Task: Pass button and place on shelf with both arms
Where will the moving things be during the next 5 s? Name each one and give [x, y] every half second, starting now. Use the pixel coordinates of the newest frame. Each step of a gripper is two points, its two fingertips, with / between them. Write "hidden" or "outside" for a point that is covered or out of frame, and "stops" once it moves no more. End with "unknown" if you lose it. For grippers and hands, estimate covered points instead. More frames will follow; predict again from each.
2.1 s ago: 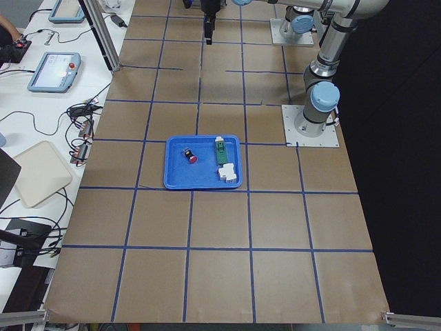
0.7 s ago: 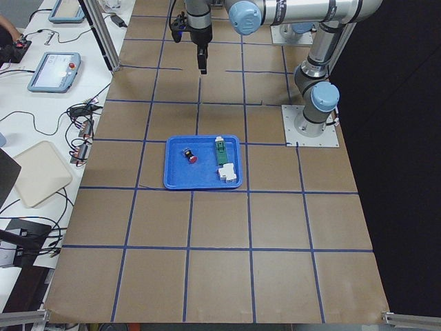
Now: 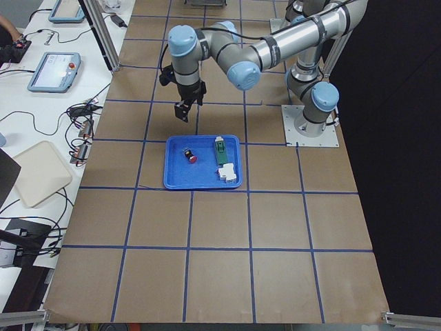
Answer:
red and black push button: [190, 156] [190, 156] [190, 156] [190, 156] [188, 154] [187, 153] [186, 121] [184, 80] [187, 47] [190, 15] hidden
black robot gripper: [185, 121]/[201, 105] [183, 136]/[200, 122] [181, 151]/[199, 139] [180, 161]/[197, 152] [182, 157]/[193, 151] [183, 154]/[190, 150] [182, 121]/[188, 119] [181, 81]/[188, 79] [184, 48]/[190, 46] [187, 15]/[193, 14] outside

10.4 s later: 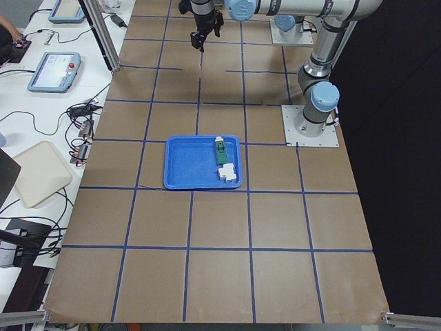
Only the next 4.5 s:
black robot gripper: [201, 52]/[218, 37] [207, 55]/[216, 39] stops

